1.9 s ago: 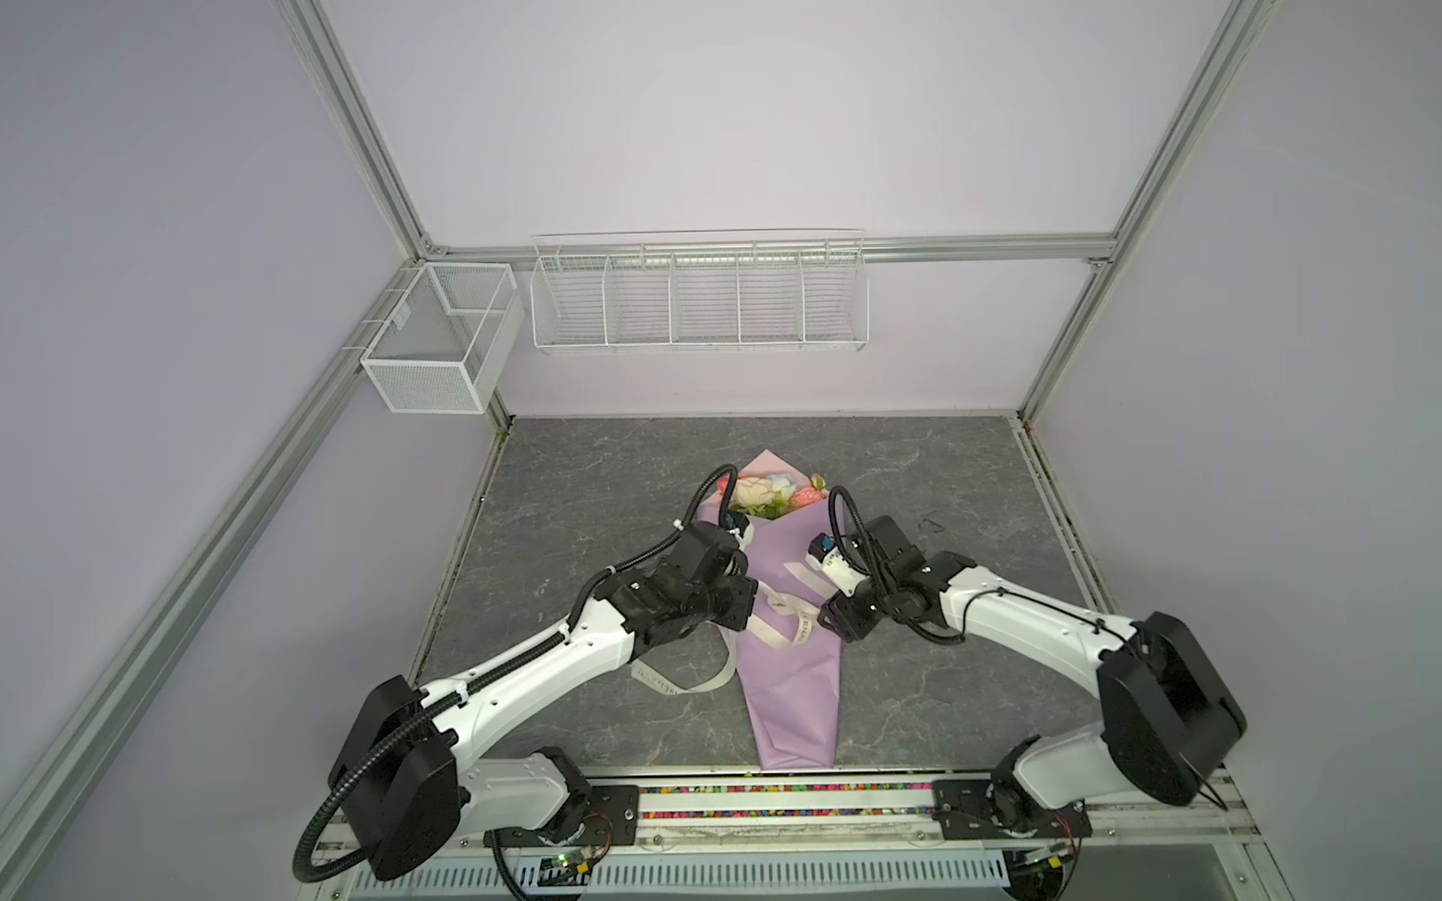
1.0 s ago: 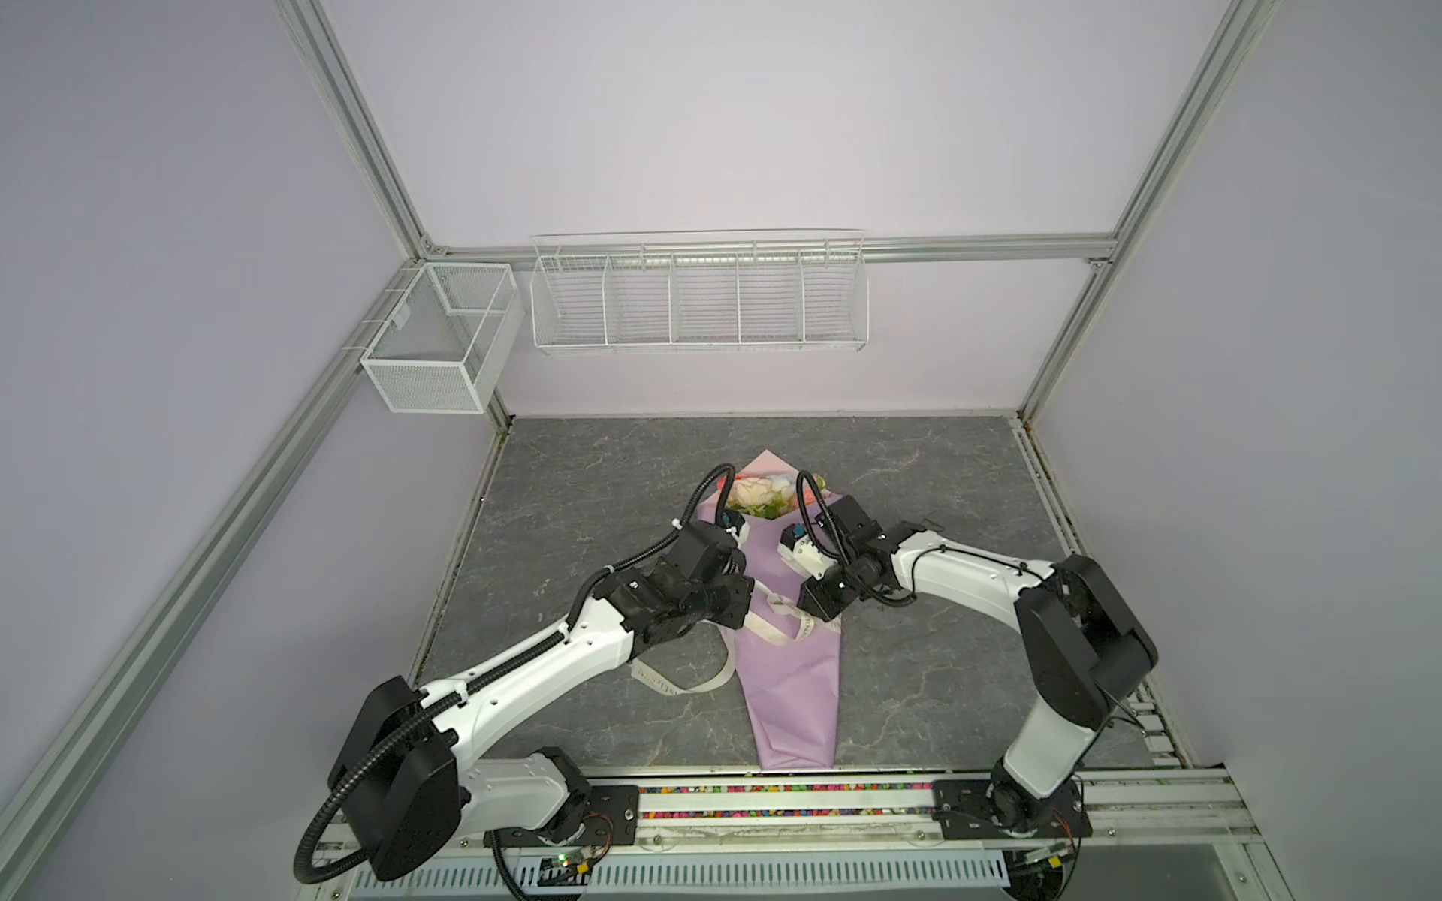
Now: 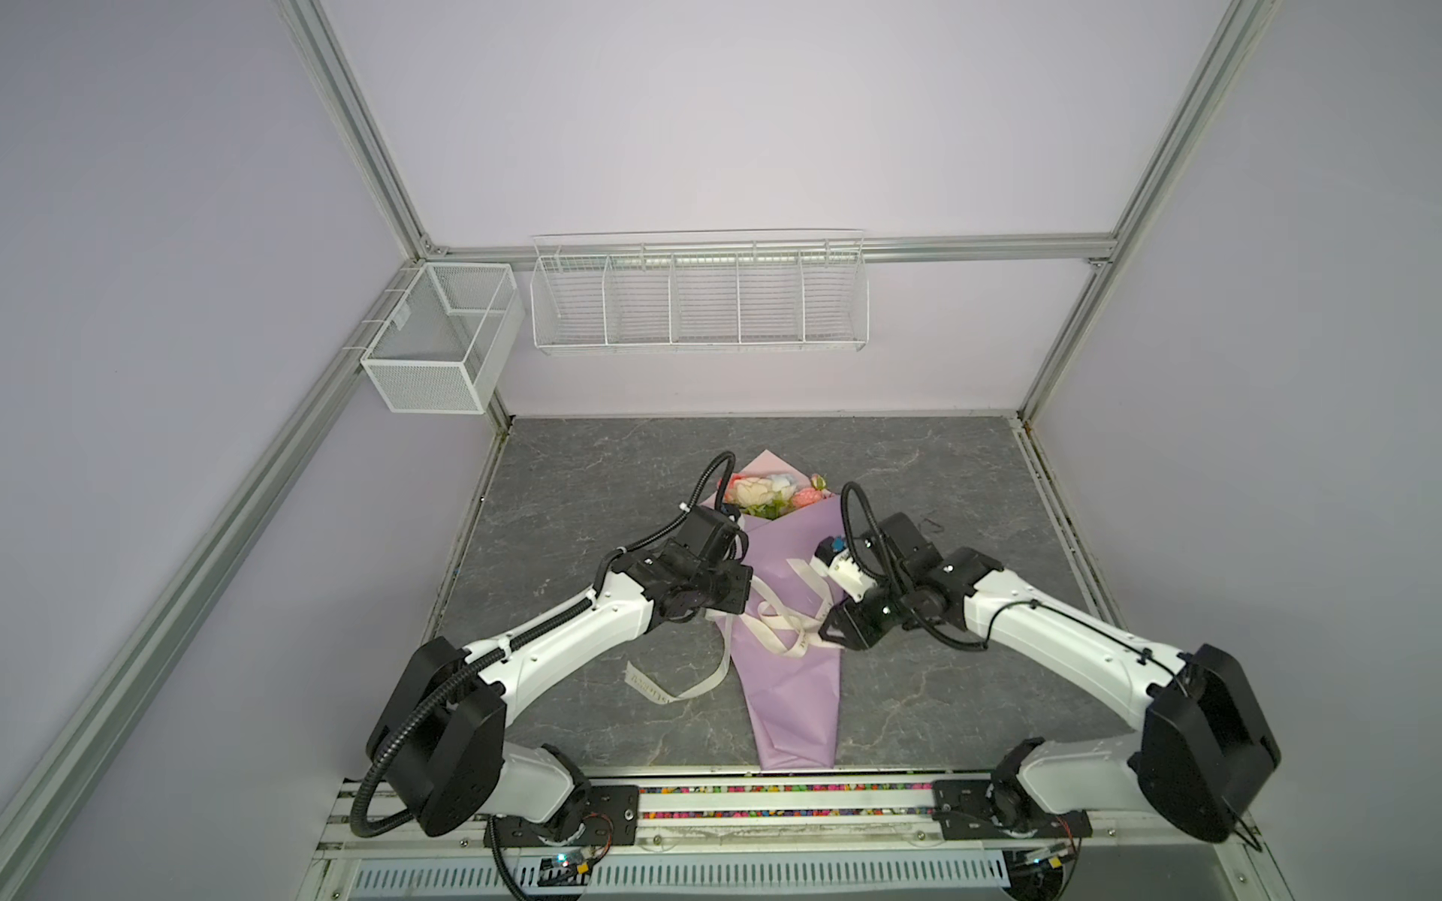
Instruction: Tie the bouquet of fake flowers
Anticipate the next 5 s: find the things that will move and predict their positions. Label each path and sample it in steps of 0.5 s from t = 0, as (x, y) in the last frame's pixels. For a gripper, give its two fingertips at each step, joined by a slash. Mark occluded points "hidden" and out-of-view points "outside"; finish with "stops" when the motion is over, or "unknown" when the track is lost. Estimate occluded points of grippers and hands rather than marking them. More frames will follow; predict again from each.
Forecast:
left gripper: (735, 613)/(748, 601) (735, 618)/(748, 605) (730, 629)/(744, 615) (740, 653)/(753, 639) (775, 659)/(790, 643) (790, 658)/(807, 639) (784, 661)/(804, 643) (782, 657)/(802, 637) (780, 652)/(793, 639) stops
right gripper: (820, 631)/(831, 644) (793, 632)/(802, 646) (775, 621)/(783, 633) (796, 605)/(803, 617) (828, 599)/(835, 614) (841, 601)/(848, 618) (845, 605)/(852, 622) (840, 608)/(849, 626) (815, 590)/(824, 606) (807, 602)/(816, 614) (808, 588)/(816, 597)

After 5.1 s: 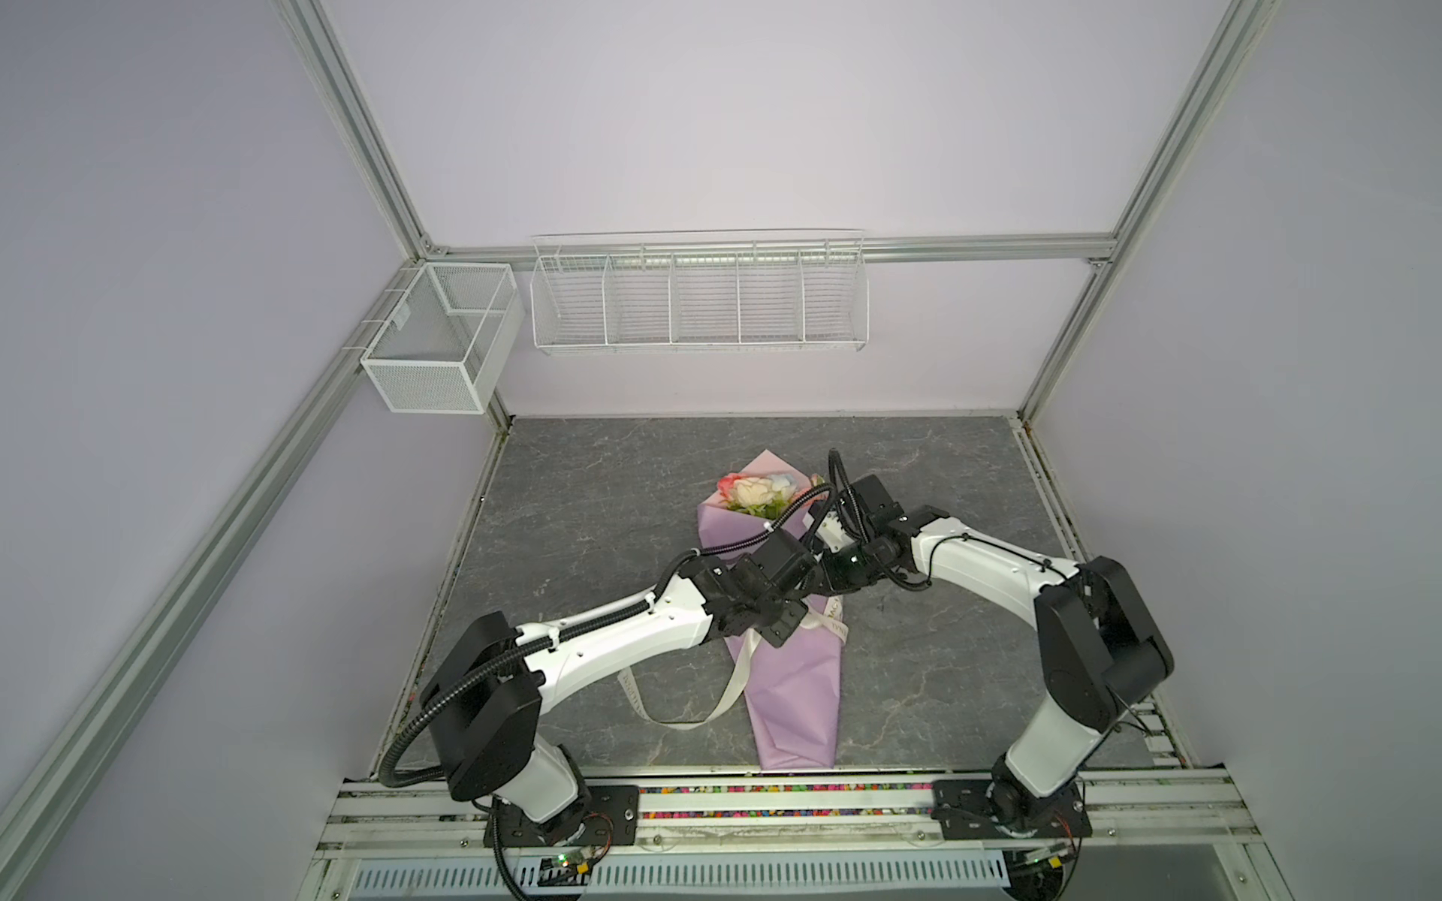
cream ribbon: (750, 644) (750, 644) (749, 647) (748, 651) (747, 654) (745, 658) (743, 658) (744, 657) (749, 652) (764, 647) (780, 642)
left gripper: (780, 642)/(786, 635) (780, 642)/(786, 635) (779, 641)/(785, 634) (778, 636)/(785, 629) (780, 632)/(786, 625) (777, 631)/(783, 625) (770, 628)/(777, 621) (771, 627)/(777, 620) (776, 634)/(783, 626) (760, 660)/(769, 649) (743, 687)/(755, 671)
right gripper: (809, 583)/(816, 592) (813, 567)/(820, 576) (807, 592)/(815, 602) (813, 618)/(824, 632) (813, 640)/(828, 659) (789, 663)/(804, 682) (779, 669)/(795, 684) (780, 665)/(794, 680) (796, 653)/(804, 664) (830, 629)/(837, 640) (865, 606)/(870, 615)

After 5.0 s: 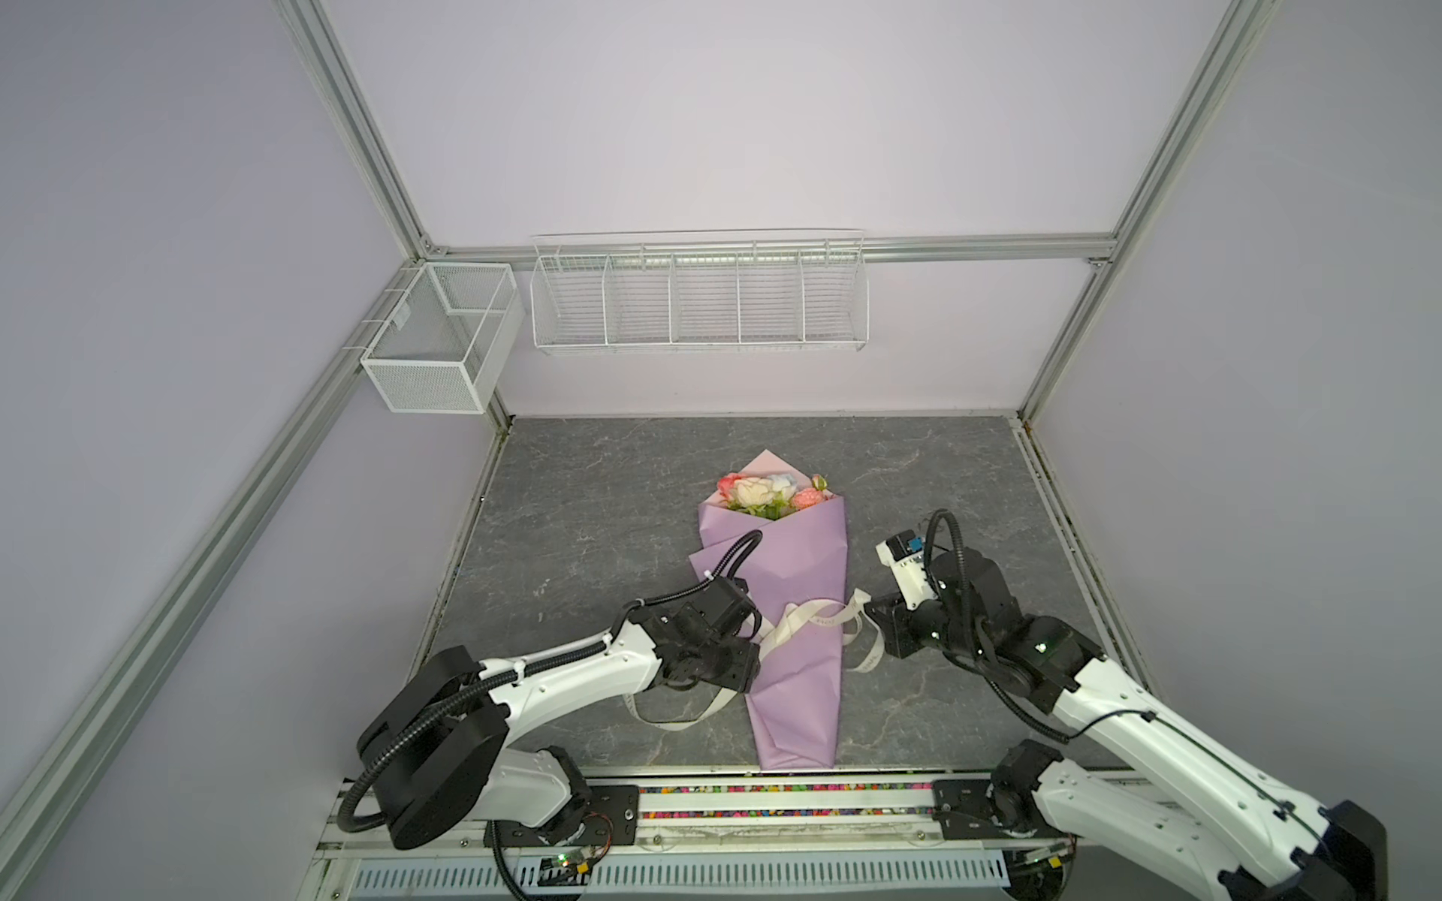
left gripper: (743, 687)/(755, 671) (766, 670)/(780, 655) (760, 677)/(774, 664) (739, 683)/(748, 674) (714, 685)/(723, 678) (705, 687)/(714, 680) (710, 685)/(719, 678) (710, 685)/(719, 678) (707, 681)/(716, 674) (699, 672)/(708, 665) (678, 667)/(685, 660)
right gripper: (865, 606)/(870, 615) (864, 611)/(869, 620) (871, 612)/(876, 621) (888, 607)/(892, 617) (935, 604)/(937, 615) (951, 599)/(953, 610) (906, 604)/(910, 615) (870, 629)/(890, 656) (868, 632)/(882, 661) (869, 629)/(878, 652) (890, 604)/(894, 615)

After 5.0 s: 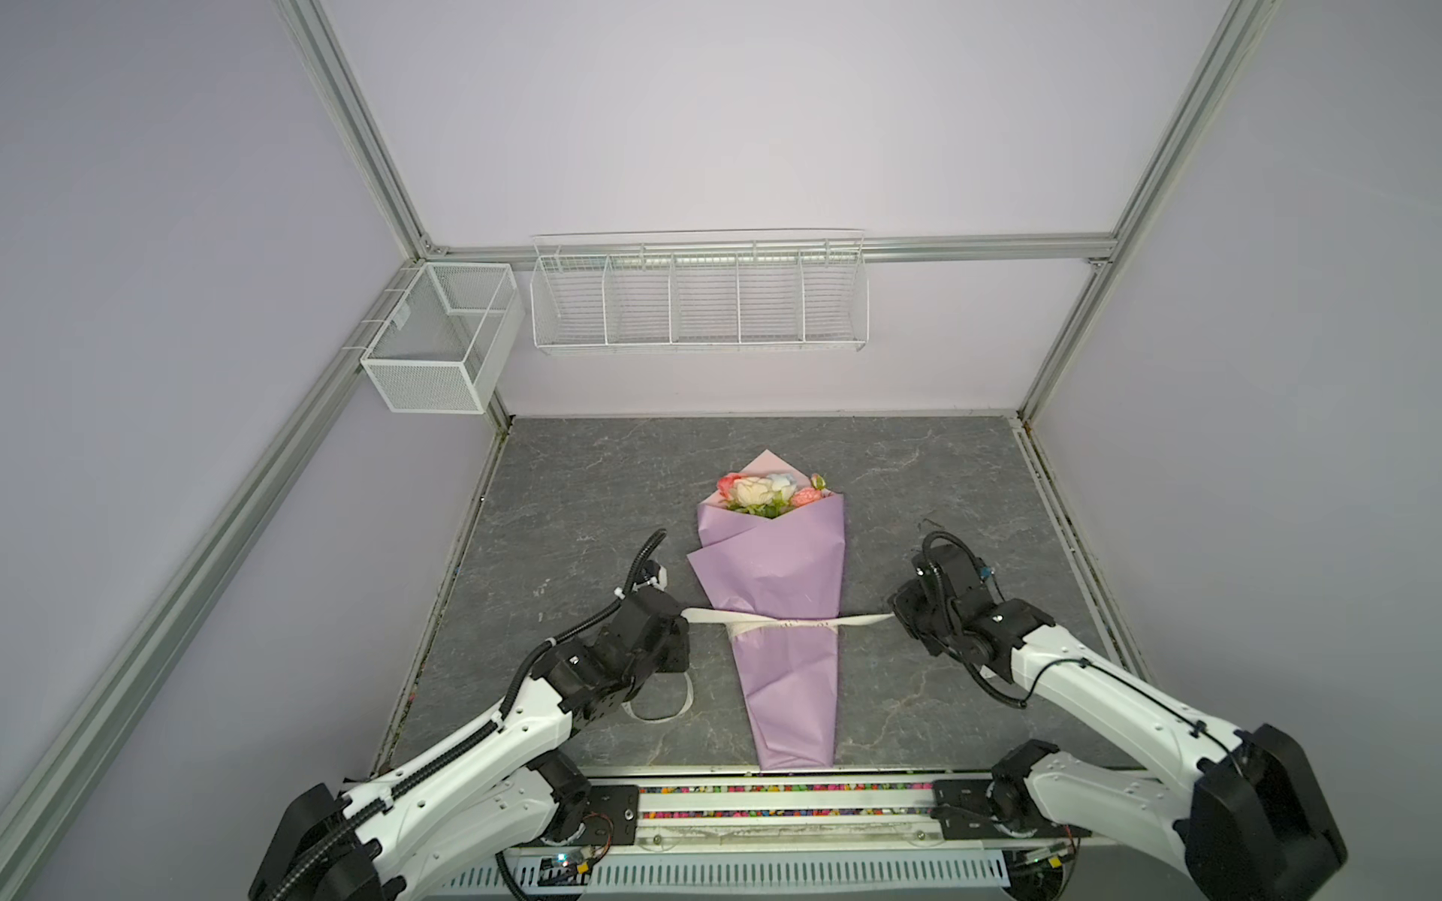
left gripper: (678, 667)/(685, 660) (635, 667)/(642, 658) (613, 651)/(617, 642) (605, 641)/(609, 632) (599, 635)/(603, 626) (607, 621)/(608, 610) (624, 595)/(621, 584) (638, 583)/(634, 572) (651, 583)/(646, 572) (664, 596)/(661, 584) (694, 622)/(692, 601)
right gripper: (890, 604)/(894, 615) (908, 592)/(915, 601) (935, 586)/(942, 595) (946, 581)/(953, 590) (956, 576)/(963, 585) (941, 555)/(946, 567) (876, 547)/(890, 569) (792, 571)/(811, 594) (712, 606)/(729, 623) (731, 609)/(744, 622) (771, 613)/(780, 622)

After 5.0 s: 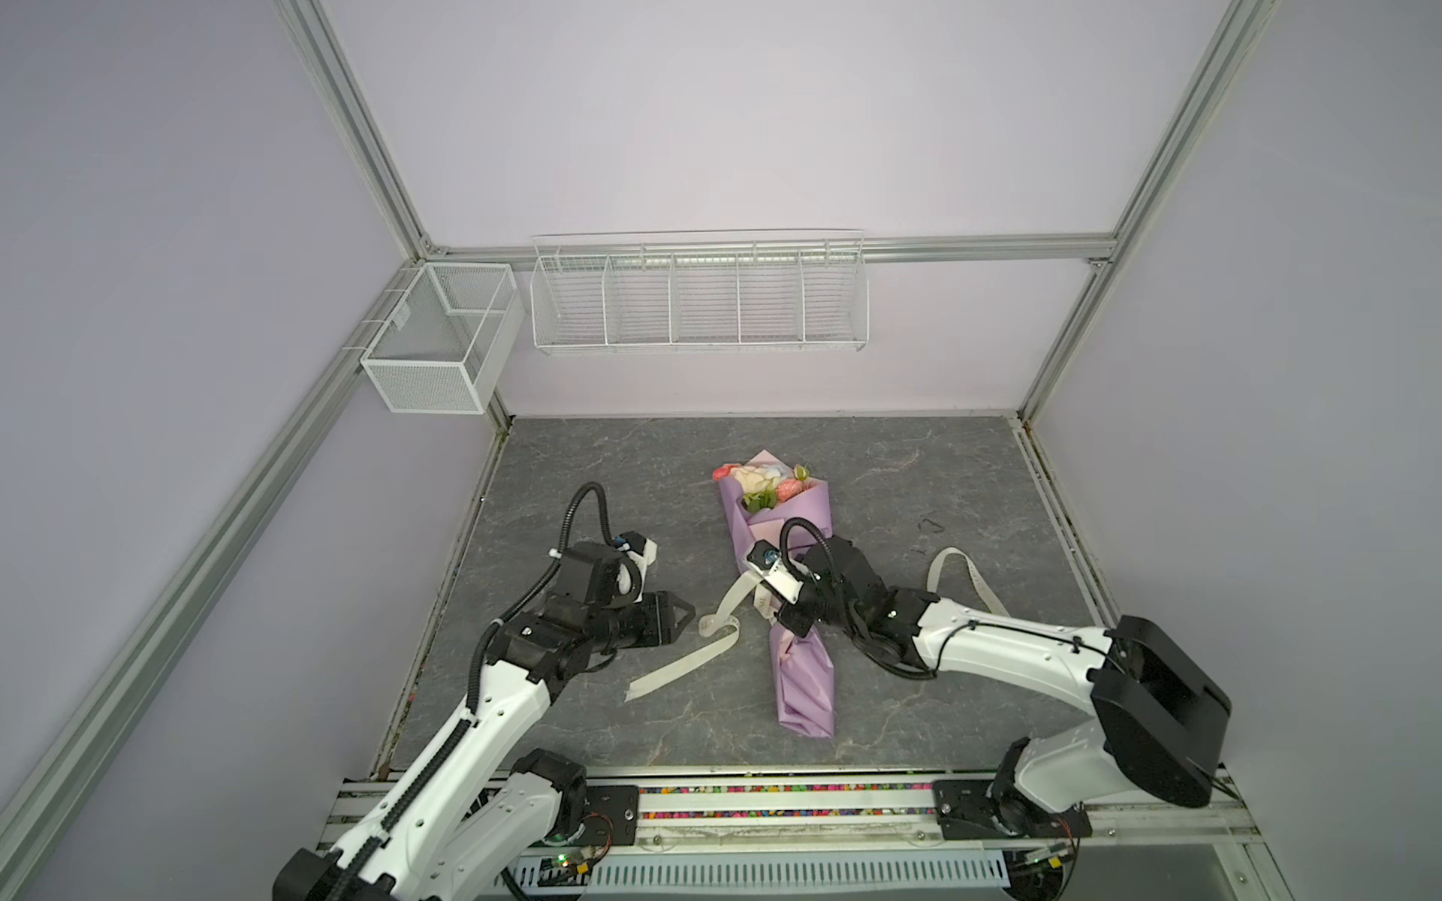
cream ribbon: (786, 613) (789, 613) (789, 613) (789, 613) (789, 613) (789, 613) (789, 614) (795, 614) (805, 614) (816, 613) (755, 601)
left gripper: (694, 622)/(692, 601) (737, 608)/(739, 586) (743, 615)/(750, 595) (744, 614)/(753, 594) (742, 606)/(752, 590) (743, 601)/(751, 590) (743, 598)/(750, 589) (744, 603)/(751, 594) (746, 612)/(752, 603) (748, 622)/(752, 613) (746, 628)/(750, 619)
right gripper: (771, 613)/(780, 622) (782, 613)/(791, 624) (782, 613)/(791, 624) (782, 613)/(791, 624) (782, 613)/(791, 624) (782, 613)/(791, 624) (822, 582)/(834, 602) (862, 554)/(874, 577) (882, 542)/(891, 560) (902, 529)/(909, 542) (725, 502)/(732, 511)

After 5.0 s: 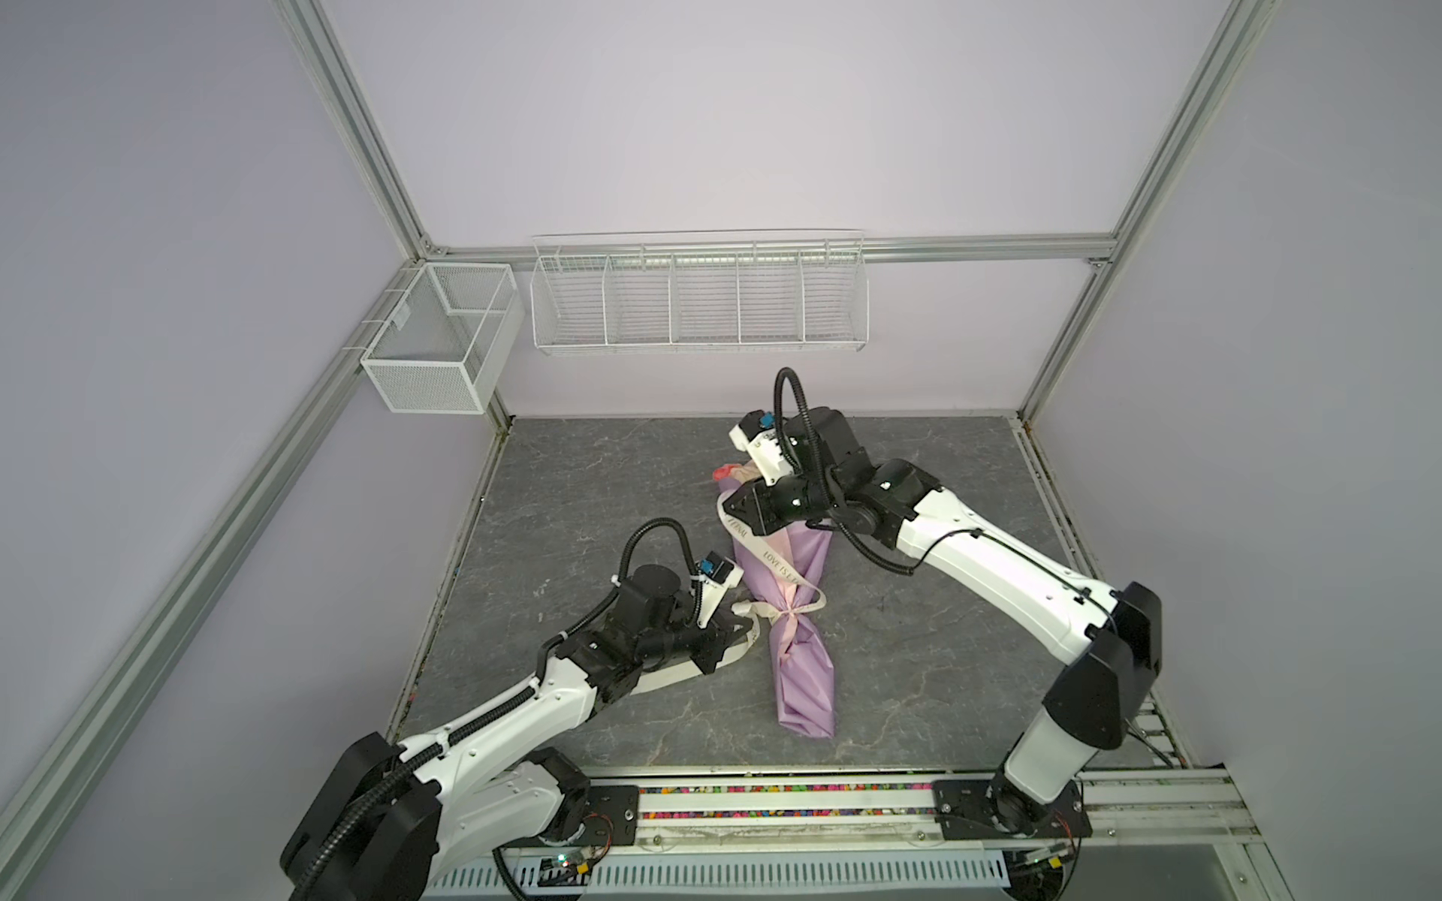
cream ribbon: (755, 601) (750, 613) (746, 617) (744, 617) (743, 617) (741, 617) (730, 613) (730, 613) (730, 615) (730, 620) (730, 627)
left gripper: (746, 628)/(750, 619) (748, 624)/(753, 615) (750, 626)/(755, 617) (752, 626)/(756, 617) (753, 627)/(757, 617) (755, 631)/(757, 615) (717, 610)/(719, 590) (703, 577)/(712, 559) (712, 569)/(721, 560) (707, 587)/(716, 579) (699, 611)/(706, 601)
right gripper: (725, 502)/(732, 511) (721, 536)/(743, 552) (771, 574)/(791, 590) (750, 591)/(767, 606) (742, 600)/(755, 614) (750, 604)/(757, 613) (771, 606)/(777, 615) (771, 606)/(777, 615) (771, 602)/(777, 611) (774, 597)/(781, 606) (778, 590)/(785, 600)

